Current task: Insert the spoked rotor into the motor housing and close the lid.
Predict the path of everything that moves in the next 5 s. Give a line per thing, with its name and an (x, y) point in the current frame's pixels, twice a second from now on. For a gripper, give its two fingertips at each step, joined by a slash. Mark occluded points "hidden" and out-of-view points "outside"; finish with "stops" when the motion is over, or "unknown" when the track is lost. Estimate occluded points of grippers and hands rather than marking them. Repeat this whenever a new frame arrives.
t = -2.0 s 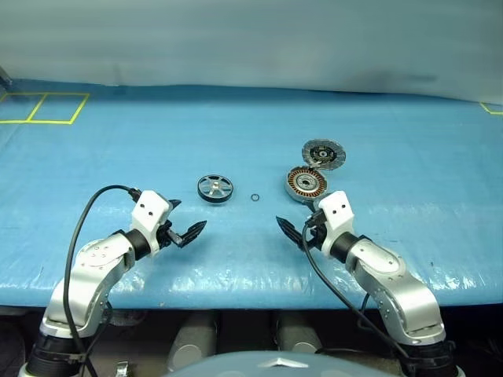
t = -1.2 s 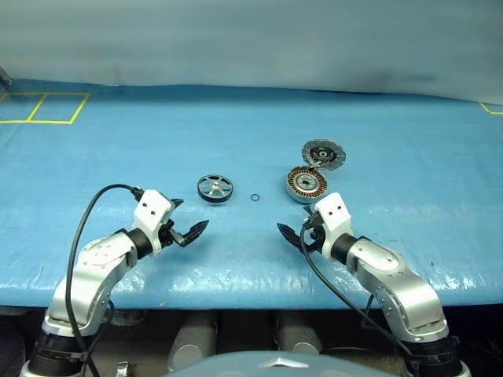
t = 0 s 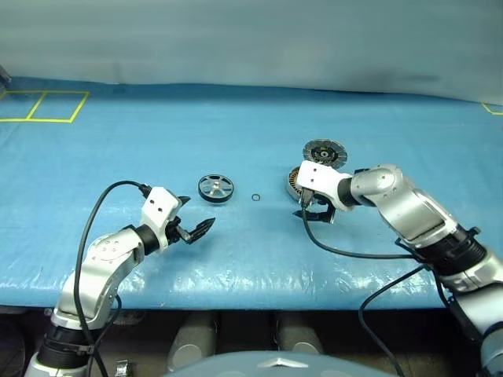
motor housing with copper coils: (306, 185) (306, 185) (306, 185) (306, 185) (304, 183) (292, 196) (277, 216) (267, 221) (259, 225) stops
round metal motor lid: (324, 154) (324, 154) (324, 154) (324, 154) (321, 154) (311, 168) (297, 189) (288, 194) (275, 192) stops
left gripper: (191, 198)/(215, 218) (190, 198)/(215, 218) (190, 198)/(215, 218) (191, 198)/(216, 218) (191, 199)/(216, 218) (190, 201)/(215, 220) (190, 203)/(214, 222) (189, 204)/(214, 223) (189, 203)/(214, 222) (194, 193)/(215, 217) (200, 167)/(215, 201)
right gripper: (303, 184)/(292, 214) (303, 177)/(294, 207) (304, 177)/(296, 208) (307, 180)/(298, 210) (303, 182)/(299, 201) (292, 198)/(288, 215) (277, 219)/(274, 236) (267, 224)/(264, 242) (258, 221)/(246, 253) (276, 215)/(260, 245) (297, 225)/(273, 250)

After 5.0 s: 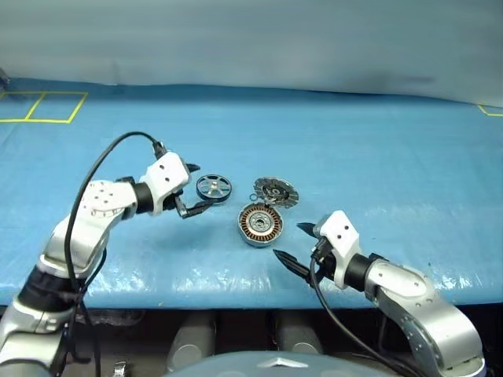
small black ring washer: (254, 197) (254, 197) (254, 197) (254, 197) (254, 197) (254, 197) (254, 196) (253, 194) (249, 190) (235, 178) (221, 166)
left gripper: (200, 167)/(215, 201) (231, 151)/(233, 184) (245, 170)/(240, 200) (252, 174)/(249, 201) (255, 172)/(254, 197) (256, 171)/(256, 197) (254, 176)/(256, 199) (254, 184)/(254, 196) (250, 187)/(250, 193) (235, 174)/(237, 181) (220, 162)/(223, 170)
right gripper: (297, 225)/(273, 250) (296, 232)/(270, 256) (301, 236)/(273, 258) (303, 234)/(272, 253) (304, 233)/(273, 251) (304, 231)/(273, 249) (305, 231)/(274, 248) (305, 231)/(274, 248) (304, 230)/(273, 248) (295, 224)/(266, 244) (286, 218)/(260, 241)

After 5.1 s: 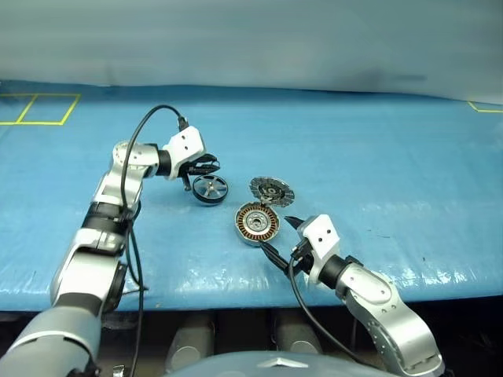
small black ring washer: (218, 163) (233, 187) (251, 210) (260, 216) (259, 221) stops
left gripper: (217, 159)/(220, 167) (233, 181)/(235, 191) (253, 204)/(250, 215) (263, 210)/(260, 221) (261, 215)/(257, 225) (263, 215)/(260, 225) (263, 215)/(258, 225) (272, 208)/(259, 234) (265, 216)/(262, 222) (251, 215)/(251, 220) (237, 216)/(238, 219)
right gripper: (284, 217)/(259, 240) (301, 230)/(273, 247) (300, 232)/(271, 248) (292, 231)/(263, 250) (292, 232)/(263, 251) (292, 233)/(264, 251) (294, 236)/(265, 254) (294, 237)/(265, 254) (301, 232)/(272, 247) (290, 226)/(271, 237) (268, 222)/(260, 228)

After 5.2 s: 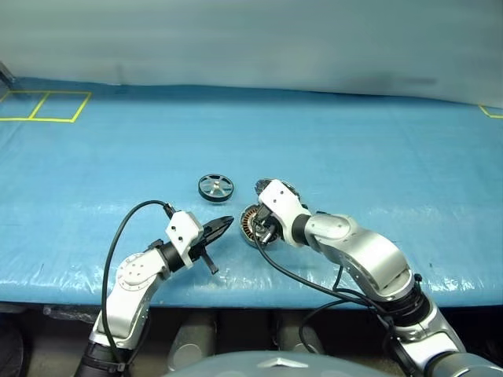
left gripper: (232, 217)/(233, 219) (236, 224)/(237, 227) (238, 226)/(241, 229) (238, 216)/(240, 219) (227, 190)/(228, 193) (215, 164)/(216, 167) (207, 161)/(208, 165) (207, 163)/(206, 180) (210, 165)/(209, 190) (209, 172)/(209, 196) (207, 178)/(208, 203)
right gripper: (259, 221)/(256, 224) (260, 221)/(257, 224) (262, 221)/(260, 225) (265, 224)/(263, 227) (270, 229)/(267, 232) (275, 235)/(272, 238) (282, 238)/(279, 241) (288, 244)/(285, 246) (291, 250)/(288, 251) stops

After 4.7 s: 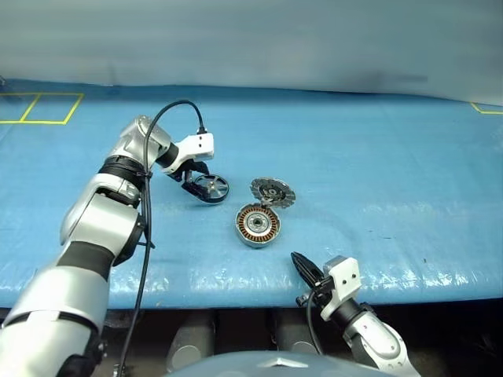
spoked rotor: (214, 188) (208, 189) (206, 186) (204, 185) (201, 177) (226, 204) (252, 208) (254, 209) (254, 211) (255, 215) (256, 218)
left gripper: (209, 174)/(209, 198) (207, 178)/(207, 199) (205, 179)/(205, 193) (204, 184)/(202, 189) (200, 167)/(196, 181) (226, 194)/(219, 210) (251, 197)/(243, 212) (252, 199)/(245, 213) (253, 201)/(246, 214) (255, 205)/(248, 218) (260, 204)/(249, 223)
right gripper: (294, 252)/(291, 254) (294, 250)/(290, 252) (293, 250)/(290, 252) (292, 250)/(289, 252) (290, 249)/(287, 251) (289, 249)/(286, 251) (290, 248)/(287, 251) (287, 247)/(283, 249) stops

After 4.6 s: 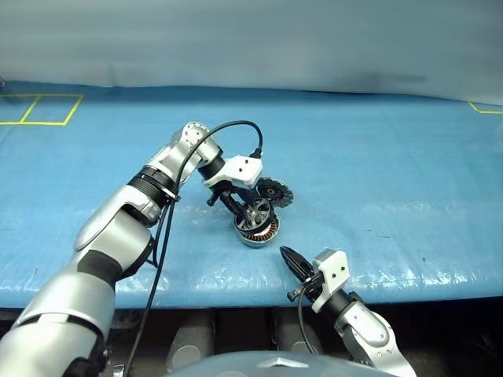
round metal motor lid: (273, 192) (273, 192) (273, 192) (273, 192) (273, 192) (273, 195) (270, 204) (263, 217) (259, 223) stops
left gripper: (255, 206)/(248, 219) (261, 203)/(249, 224) (261, 206)/(248, 228) (250, 225)/(247, 232) (248, 231)/(248, 235) (239, 232)/(241, 235) (239, 239)/(240, 242) stops
right gripper: (283, 246)/(280, 248) (284, 245)/(281, 247) (290, 242)/(287, 243) (307, 211)/(304, 213) (305, 176)/(303, 178) (284, 173)/(282, 176) (264, 185)/(262, 188) (256, 201)/(254, 204) (252, 210)/(248, 213) (261, 201)/(253, 208) (274, 197)/(249, 218)

